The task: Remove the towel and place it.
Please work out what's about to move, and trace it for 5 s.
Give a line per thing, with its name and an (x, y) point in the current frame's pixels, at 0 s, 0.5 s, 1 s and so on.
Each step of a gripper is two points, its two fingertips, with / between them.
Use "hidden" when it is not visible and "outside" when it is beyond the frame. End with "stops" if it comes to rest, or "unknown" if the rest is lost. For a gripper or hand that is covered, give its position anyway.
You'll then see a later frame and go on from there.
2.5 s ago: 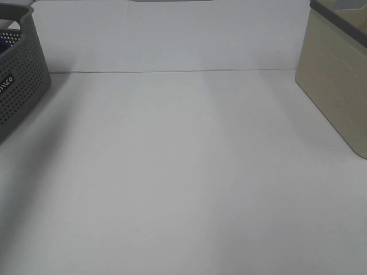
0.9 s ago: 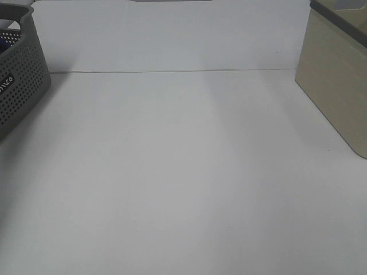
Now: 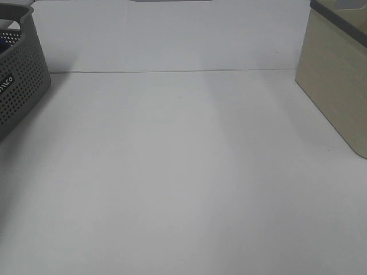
blue towel: (2, 45) (2, 45) (2, 45) (2, 45) (2, 47) (4, 50) (17, 42) (31, 36) (44, 39) (55, 42) (64, 44)
right gripper: outside outside outside outside outside outside outside (322, 133)/(334, 128) (245, 96)/(265, 83) (170, 76)/(193, 61) (103, 74)/(125, 62)

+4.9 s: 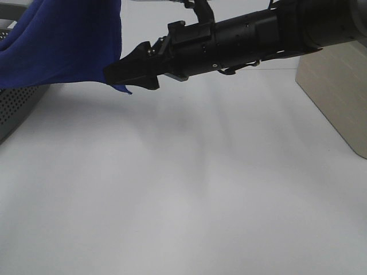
blue towel: (64, 44) (65, 44) (66, 45) (68, 45) (70, 47) (75, 50) (83, 46) (102, 33) (169, 53) (211, 58) (185, 49)
right gripper: (104, 75)/(127, 63) (95, 74)/(116, 63) (90, 81)/(108, 67) (99, 81)/(108, 73) (108, 73)/(112, 70) (121, 83)/(123, 80) (140, 82)/(142, 79) outside outside outside outside

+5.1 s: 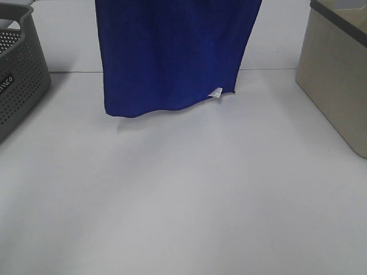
blue towel: (175, 46) (170, 45) (176, 34) (178, 33) (179, 32) (178, 33) (178, 35) (178, 37) (176, 48) (171, 62) (170, 64)

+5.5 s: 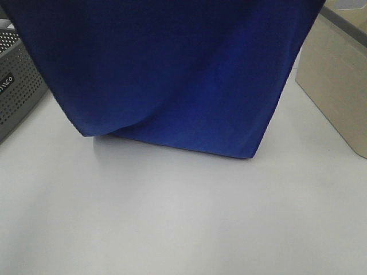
blue towel: (169, 66) (175, 93) (172, 195) (174, 198) (175, 201) stops
left gripper: outside outside outside outside outside outside outside outside outside (50, 235)/(85, 240) (46, 144)/(77, 146)
right gripper: outside (345, 45)/(343, 38) (335, 202)/(331, 194) outside outside outside outside outside outside (297, 234)/(264, 232) (304, 105)/(275, 97)

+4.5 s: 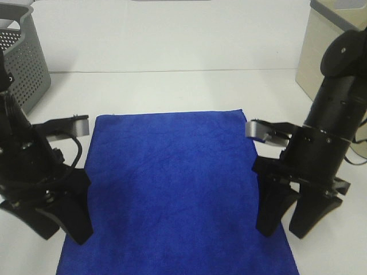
left gripper: (50, 235)/(85, 240) (46, 137)/(77, 139) (44, 114)/(81, 116) (61, 116)/(95, 117) (75, 120)/(107, 120) (78, 123)/(109, 122) (89, 121)/(119, 120) (102, 121)/(131, 122) (116, 122)/(124, 124) (119, 123)/(122, 123) (120, 102)/(124, 101)
right gripper: (297, 234)/(264, 232) (305, 96)/(276, 87) (303, 77)/(264, 67) (285, 96)/(249, 88) (271, 112)/(237, 106) (268, 118)/(234, 112) (258, 118)/(225, 111) (240, 118)/(206, 116) (233, 119)/(217, 120) (226, 122)/(222, 122) (227, 111)/(224, 110)

